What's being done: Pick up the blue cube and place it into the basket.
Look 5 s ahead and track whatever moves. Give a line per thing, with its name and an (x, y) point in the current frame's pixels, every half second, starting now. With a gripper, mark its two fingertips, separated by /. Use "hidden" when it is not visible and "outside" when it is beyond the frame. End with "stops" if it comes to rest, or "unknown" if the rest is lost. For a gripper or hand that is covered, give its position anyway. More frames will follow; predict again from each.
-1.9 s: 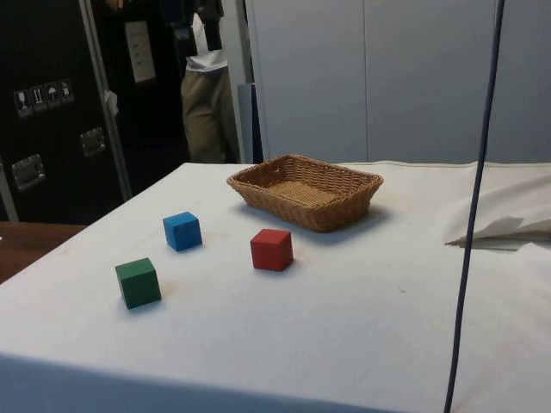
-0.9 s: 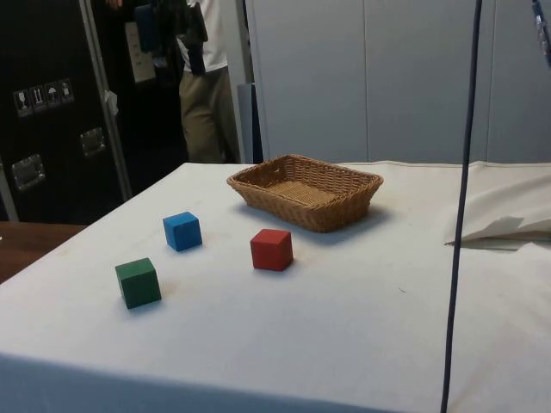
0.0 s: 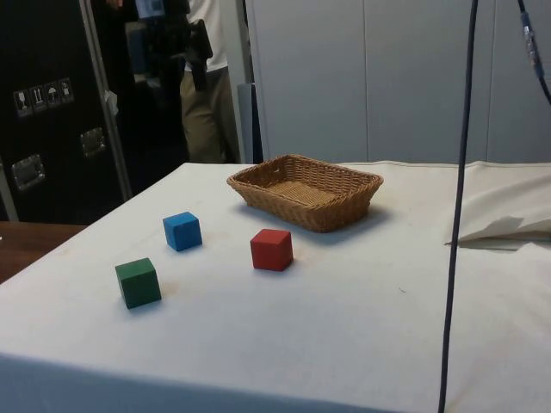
blue cube: (182, 231) (182, 231) (182, 231) (182, 231) (182, 231) (182, 231) (182, 231) (182, 231) (184, 231) (185, 220) (182, 197)
black robot gripper: (161, 105)/(201, 89) (150, 123)/(192, 104) (146, 145)/(189, 124) (145, 169)/(190, 148) (143, 187)/(191, 166) (147, 203)/(194, 184) (156, 219)/(202, 199) (162, 231)/(208, 211) (166, 240)/(204, 222) (170, 231)/(197, 215) (166, 207)/(193, 192)

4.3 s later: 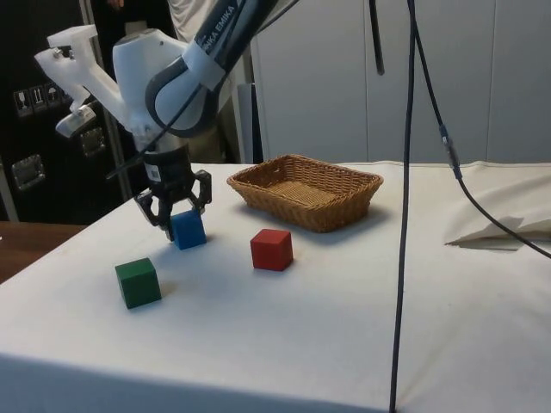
blue cube: (187, 230) (183, 206) (180, 183) (181, 162) (197, 148) (214, 135) (232, 126) (252, 127) (271, 130) (288, 134) (298, 143)
black robot gripper: (171, 240)/(198, 225) (168, 217)/(194, 201) (164, 193)/(191, 178) (164, 172)/(191, 156) (181, 158)/(207, 143) (197, 145)/(223, 129) (214, 136)/(240, 121) (234, 137)/(260, 121) (253, 140)/(278, 124) (271, 144)/(294, 128) (281, 153)/(302, 138)

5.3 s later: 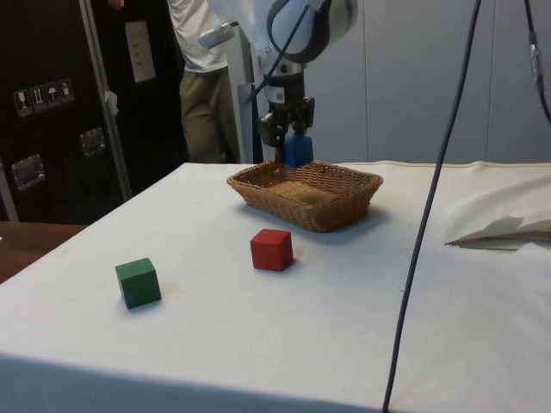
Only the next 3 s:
blue cube: (297, 151) (299, 169) (301, 182) stops
black robot gripper: (280, 161)/(301, 145) (280, 174)/(303, 158) (279, 185)/(306, 168) (275, 179)/(306, 162) (265, 156)/(297, 140) (254, 133)/(286, 118) (248, 120)/(279, 105)

